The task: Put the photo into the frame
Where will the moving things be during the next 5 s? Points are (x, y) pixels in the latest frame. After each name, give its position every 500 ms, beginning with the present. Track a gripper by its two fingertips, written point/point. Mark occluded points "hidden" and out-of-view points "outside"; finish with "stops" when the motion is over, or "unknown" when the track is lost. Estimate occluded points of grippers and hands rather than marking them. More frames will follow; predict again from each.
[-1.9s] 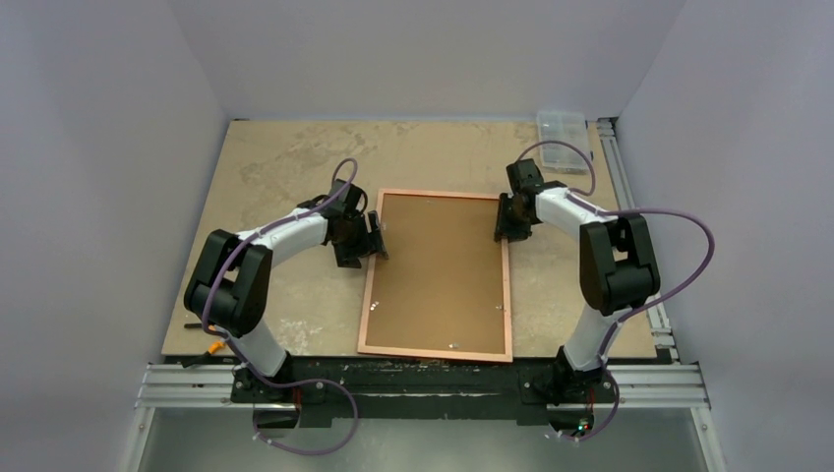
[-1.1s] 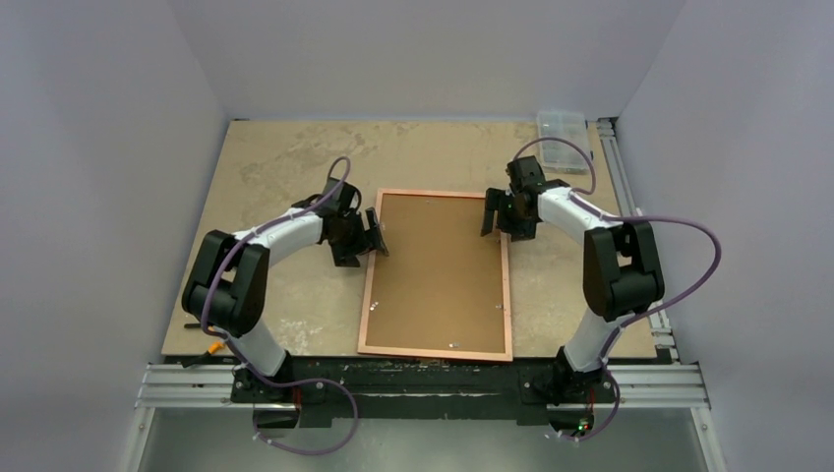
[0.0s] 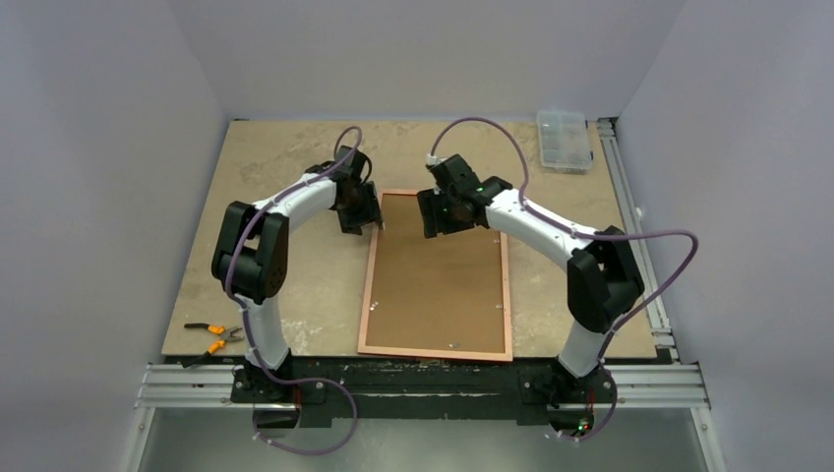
robot's left gripper: (364, 232)/(381, 227) (367, 235)/(382, 229) (374, 230)/(387, 226) (375, 228)/(382, 226) (376, 228)/(383, 226) (378, 217)/(391, 211) (378, 222)/(384, 220) (368, 232)/(382, 229) (365, 234)/(383, 229) (365, 233)/(384, 225) (375, 225)/(376, 224)
robot's right gripper: (429, 232)/(449, 228) (412, 241)/(418, 240) (410, 241)/(410, 241) stops

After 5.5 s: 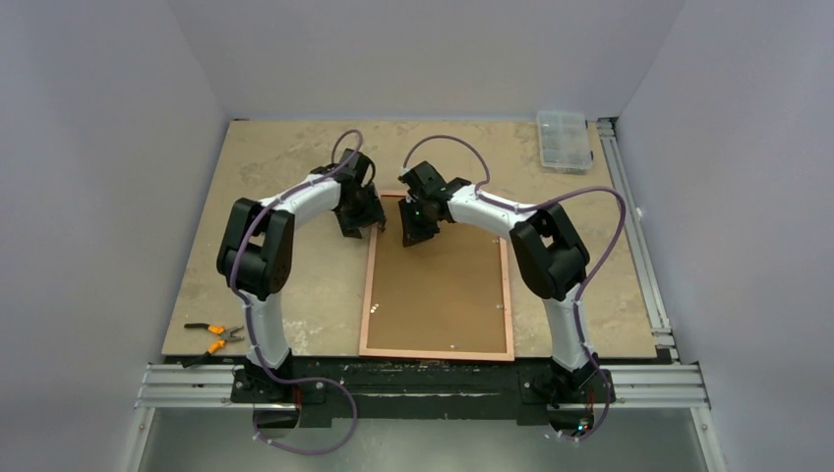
red picture frame with brown backing: (438, 272) (438, 272) (437, 269) (435, 255) (431, 253) (433, 253) (441, 253) (464, 258) stops
robot's left gripper: (363, 235)/(382, 227) (351, 262)/(374, 252) (368, 280)/(370, 280) (359, 241)/(375, 240) (334, 281)/(361, 269) (346, 321)/(367, 305) (358, 288)/(359, 287) (354, 248)/(356, 247) (353, 275)/(379, 261) (375, 296)/(393, 286) (384, 278)/(387, 276)
robot's right gripper: (406, 244)/(409, 243) (429, 242)/(449, 245) (455, 231)/(474, 237) (464, 233)/(484, 239) (466, 234)/(485, 239) (465, 238)/(484, 243) (465, 238)/(484, 244) (468, 241)/(488, 245) stops

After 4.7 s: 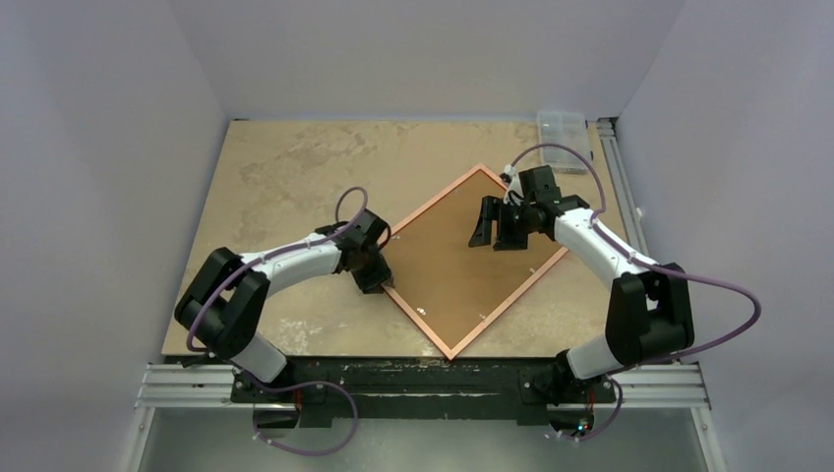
red picture frame with brown backing: (464, 258) (462, 255) (461, 253) (461, 253) (460, 253) (455, 252) (453, 253) (443, 255) (431, 257) stops
robot's left gripper: (385, 290)/(391, 286) (376, 258)/(379, 257) (363, 250)/(387, 244) (369, 282)/(394, 270) (374, 277)/(398, 266) (368, 276)/(390, 272) (371, 275)/(373, 275) (362, 279)/(387, 272) (335, 278)/(365, 269) stops
robot's right gripper: (471, 243)/(492, 247) (472, 243)/(493, 246) (479, 242)/(504, 246) (529, 228)/(562, 242) (524, 240)/(552, 257) (510, 242)/(539, 254) (510, 241)/(539, 254) (505, 245)/(534, 257) (490, 261)/(518, 270) (496, 245)/(525, 254) (498, 238)/(521, 245)

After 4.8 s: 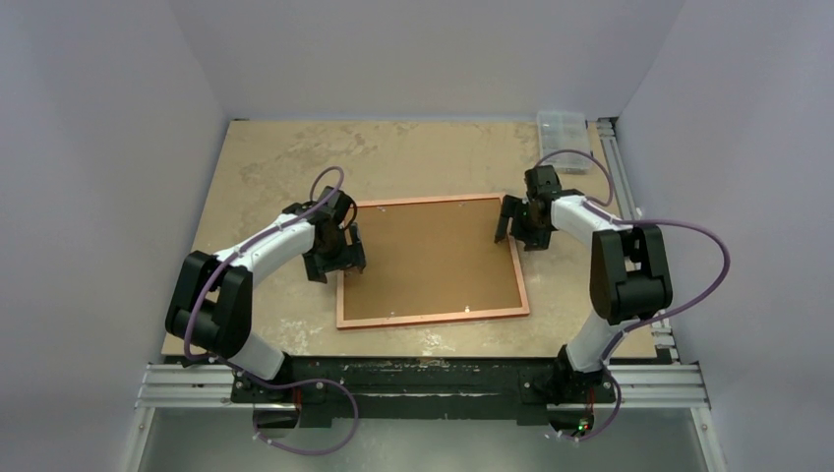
red picture frame with brown backing: (429, 258) (429, 258) (424, 252) (424, 252) (424, 252) (421, 248) (420, 236) (419, 235) (412, 226) (395, 213) (379, 201)
robot's left gripper: (329, 280)/(360, 271) (330, 280)/(361, 272) (332, 280)/(362, 271) (332, 281)/(362, 273) (328, 268)/(362, 265) (369, 279)/(403, 298) (427, 288)/(452, 318) (433, 277)/(455, 302) (433, 279)/(436, 283) (420, 256)/(425, 260) (381, 253)/(388, 258)
robot's right gripper: (497, 240)/(523, 247) (496, 239)/(516, 243) (508, 240)/(509, 240) (493, 247)/(515, 251) (505, 277)/(513, 279) (509, 275)/(510, 276) (508, 258)/(509, 258) (509, 261)/(509, 261) (497, 248)/(499, 248) (477, 223)/(502, 230) (475, 190)/(493, 180)

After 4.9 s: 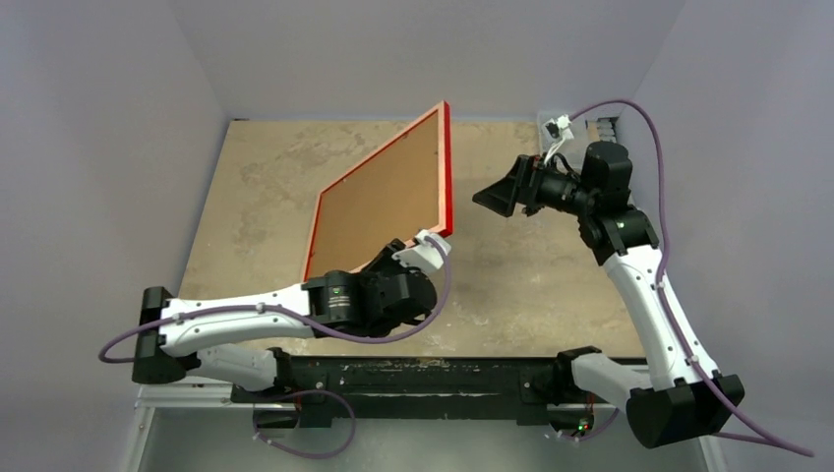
red picture frame with brown backing: (380, 201) (364, 200) (371, 208) (375, 213) (375, 217) (373, 220) (371, 224) (367, 223) (354, 214) (354, 201) (374, 204)
robot's left gripper: (388, 253)/(395, 258) (364, 260)/(372, 265) (368, 274)/(375, 280) (369, 279)/(376, 286) (371, 281)/(378, 288) (364, 271)/(384, 289) (355, 255)/(388, 279) (339, 236)/(374, 257) (343, 237)/(378, 258) (360, 250)/(398, 266) (359, 265)/(396, 269)
robot's right gripper: (475, 195)/(494, 190) (471, 210)/(481, 170) (443, 254)/(440, 202) (410, 263)/(399, 226) (402, 247)/(397, 235) (409, 249)/(404, 241) (415, 258)/(412, 251) (411, 251)/(410, 243) (405, 233)/(405, 225) (414, 204)/(418, 199) (457, 214)/(461, 214)

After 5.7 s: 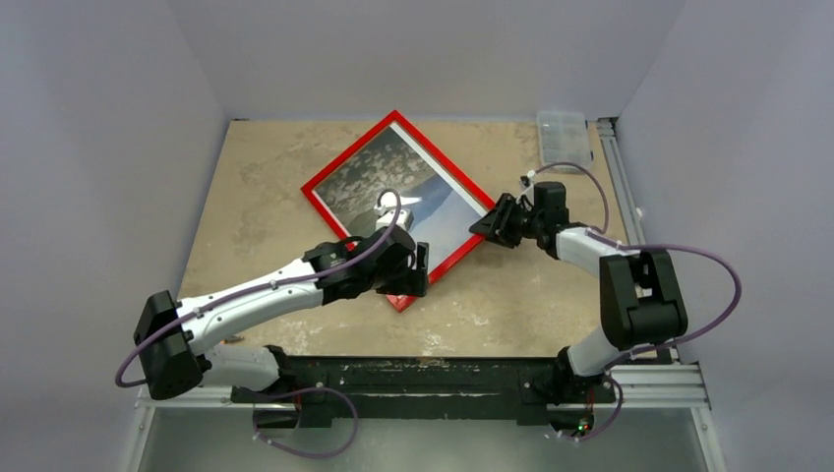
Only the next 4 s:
red picture frame with brown backing: (400, 207) (402, 213) (403, 216) (397, 227) (390, 252) (386, 257) (393, 253) (405, 245) (405, 245)
robot's left gripper: (392, 280)/(427, 284) (408, 288)/(440, 295) (415, 284)/(443, 290) (421, 292)/(447, 298) (460, 301)/(487, 309) (413, 248)/(441, 245) (328, 269)/(354, 253) (314, 284)/(341, 265) (324, 274)/(348, 259)
robot's right gripper: (473, 229)/(481, 235) (481, 237)/(502, 245) (473, 241)/(492, 252) (462, 236)/(480, 246) (461, 232)/(482, 240) (467, 259)/(486, 261) (479, 249)/(481, 249) (486, 237)/(504, 243) (477, 253)/(494, 260)

